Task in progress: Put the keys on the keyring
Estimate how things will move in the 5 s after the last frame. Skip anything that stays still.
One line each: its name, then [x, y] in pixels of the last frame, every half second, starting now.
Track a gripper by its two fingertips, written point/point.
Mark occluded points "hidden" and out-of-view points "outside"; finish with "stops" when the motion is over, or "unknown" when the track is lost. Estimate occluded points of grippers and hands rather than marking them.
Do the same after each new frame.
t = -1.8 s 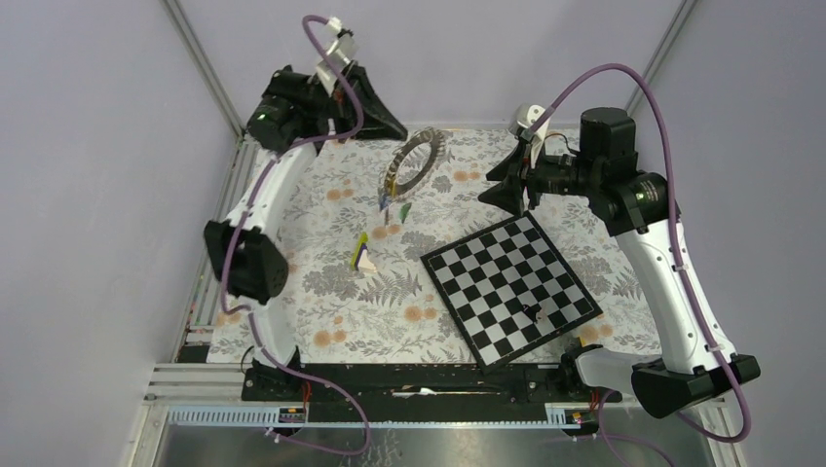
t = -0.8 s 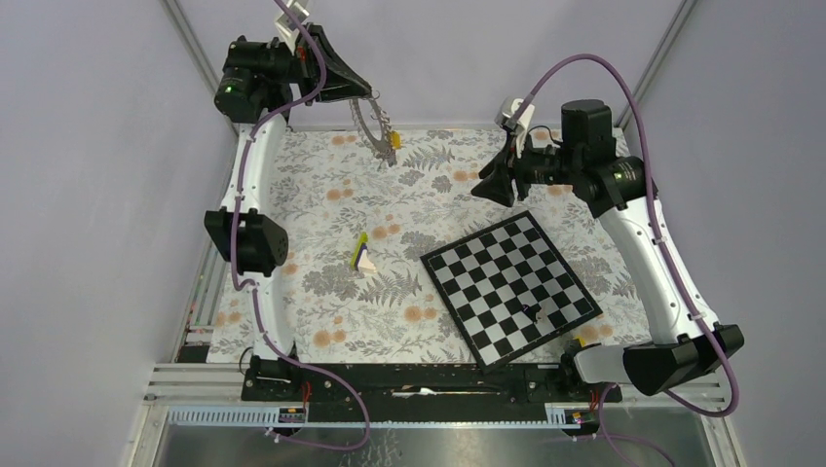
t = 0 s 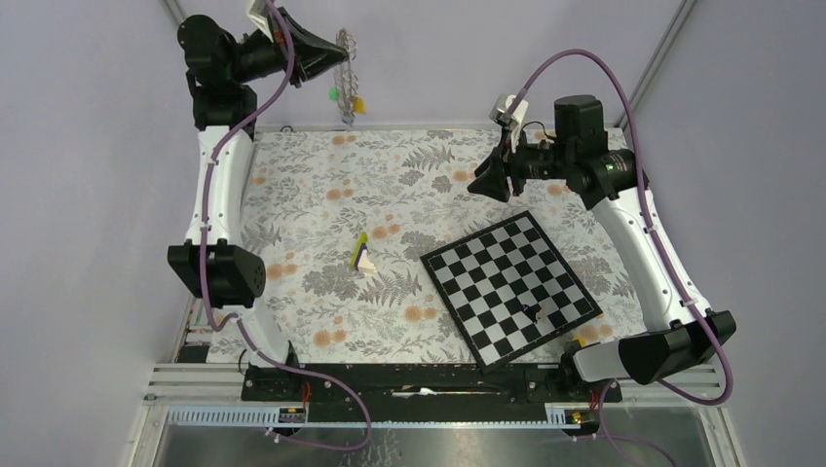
large metal keyring with colored keys: [346, 80] [387, 160] [416, 216] [436, 245] [455, 264] [447, 253] [444, 248] [440, 244] [440, 250] stops
robot's left gripper: [347, 50]/[347, 50] [396, 134]/[396, 134] [431, 203]/[431, 203] [443, 224]/[443, 224] [448, 236]/[448, 237] [442, 223]/[442, 223] stops
robot's right gripper: [467, 188]/[474, 174] [461, 188]/[466, 174] [454, 208]/[457, 194] [453, 230]/[455, 217] [453, 236]/[455, 223] [457, 235]/[459, 224] [455, 230]/[456, 221] [450, 227]/[450, 218] [449, 230]/[449, 221] [445, 230]/[445, 223] [444, 229]/[444, 229]

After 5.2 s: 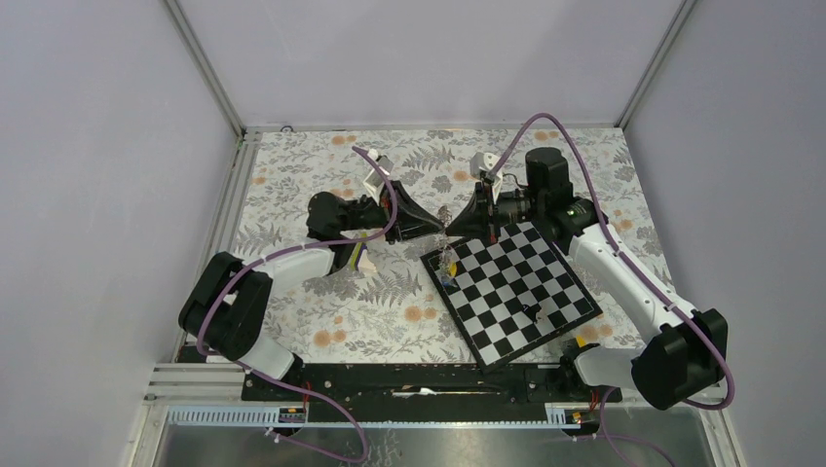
large metal keyring with colored keys: [445, 246] [466, 249] [474, 271] [488, 256] [506, 239] [512, 232] [511, 233] [511, 233] [511, 233] [510, 239] [499, 258]
robot's left gripper: [444, 225]/[444, 226] [443, 205]/[443, 223] [438, 218]/[439, 235] [438, 244]/[438, 264] [472, 296]/[470, 313] [524, 314]/[530, 328] [532, 312]/[540, 323] [536, 313]/[543, 322] [537, 315]/[539, 318] [526, 317]/[526, 317] [472, 255]/[472, 255]
robot's right gripper: [445, 231]/[445, 231] [468, 235]/[468, 235] [477, 254]/[477, 254] [489, 241]/[489, 241] [516, 225]/[516, 225] [527, 223]/[527, 223] [527, 225]/[527, 225] [525, 225]/[525, 225] [524, 226]/[524, 226] [522, 227]/[522, 227] [509, 238]/[509, 238]

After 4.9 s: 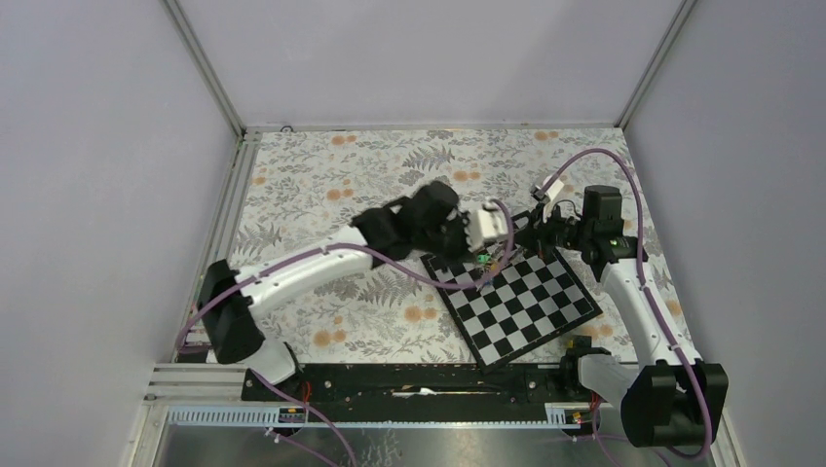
large metal keyring with colored keys: [505, 255] [476, 271] [466, 277] [456, 284] [450, 289] stops
robot's left gripper: [477, 260]/[477, 260] [445, 247]/[445, 247] [451, 253]/[451, 253] [451, 260]/[451, 260] [443, 261]/[443, 261] [439, 266]/[439, 266] [441, 275]/[441, 275] [441, 280]/[441, 280] [441, 281]/[441, 281] [438, 283]/[437, 283] [434, 286]/[434, 286]
robot's right gripper: [510, 237]/[510, 237] [480, 256]/[480, 256] [457, 269]/[457, 269] [453, 272]/[453, 272] [452, 278]/[452, 278] [448, 283]/[448, 283] stops

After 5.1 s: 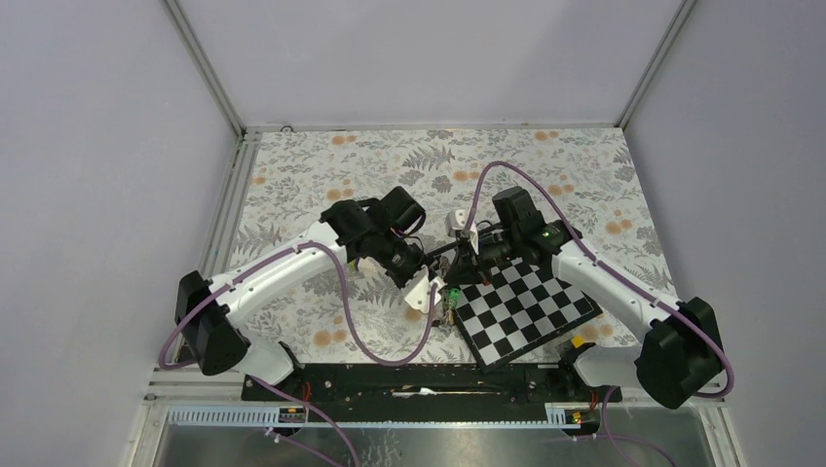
large metal keyring with colored keys: [447, 290] [449, 283] [444, 271] [442, 266] [444, 268] [441, 260] [438, 252] [439, 259] [441, 266] [440, 241] [441, 245]
small black-headed key: [436, 321] hidden hidden hidden hidden hidden hidden hidden hidden hidden [435, 237]
robot's left gripper: [434, 285]/[433, 285] [437, 273]/[437, 274] [438, 247]/[435, 264] [438, 242]/[436, 259] [441, 247]/[441, 252] [439, 244]/[439, 244] [434, 242]/[434, 242] [438, 244]/[438, 245] [437, 234]/[438, 244] [440, 219]/[442, 237] [443, 223]/[444, 229]
robot's right gripper: [442, 283]/[442, 283] [444, 271]/[444, 271] [442, 253]/[442, 253] [443, 250]/[443, 250] [443, 250]/[443, 250] [444, 250]/[445, 244] [443, 249]/[444, 235] [439, 243]/[439, 236] [439, 240]/[439, 240] [443, 222]/[443, 222] [444, 221]/[444, 221]

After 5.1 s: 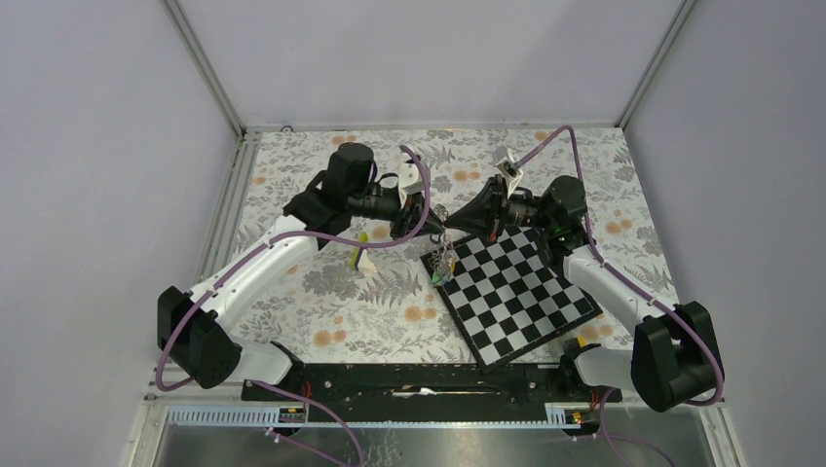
large metal keyring with colored keys: [441, 246] [445, 249] [445, 249] [444, 250] [447, 250] [445, 254] [445, 261] [447, 265] [447, 260] [449, 251] [449, 253]
robot's left gripper: [443, 224]/[444, 229] [441, 229]/[441, 230] [437, 229]/[437, 233] [442, 230]/[443, 236] [445, 233]/[445, 234] [445, 235]/[445, 236] [443, 248]/[443, 248] [448, 247]/[448, 248] [447, 248]/[447, 248] [441, 223]/[442, 240] [447, 225]/[448, 233]
robot's right gripper: [444, 221]/[444, 221] [444, 224]/[444, 224] [446, 226]/[446, 226] [446, 226]/[446, 226] [446, 226]/[446, 226] [449, 234]/[449, 230] [452, 242]/[452, 231] [450, 247]/[450, 242] [449, 244]/[449, 244] [451, 226]/[451, 226] [453, 226]/[453, 226]

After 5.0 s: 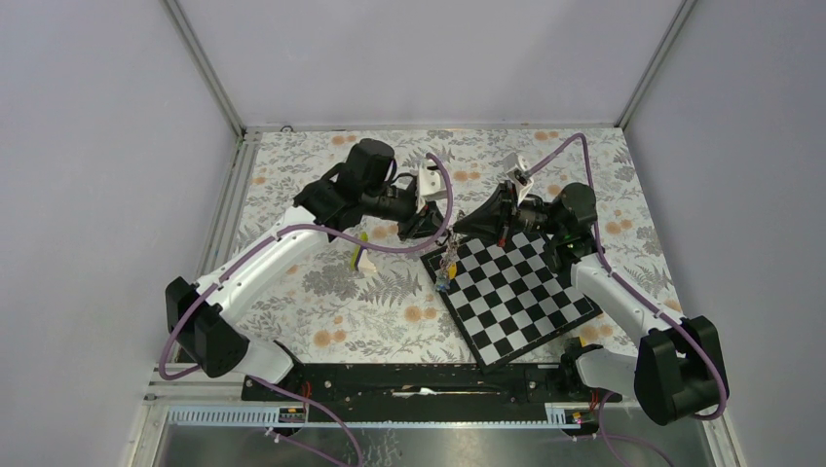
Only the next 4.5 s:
robot's right gripper: [453, 226]/[453, 226] [453, 222]/[453, 222] [454, 219]/[454, 219] [454, 219]/[454, 219] [454, 223]/[454, 223] [455, 225]/[455, 225] [455, 226]/[455, 226] [458, 229]/[458, 225] [458, 237]/[461, 222] [452, 243]/[453, 231]

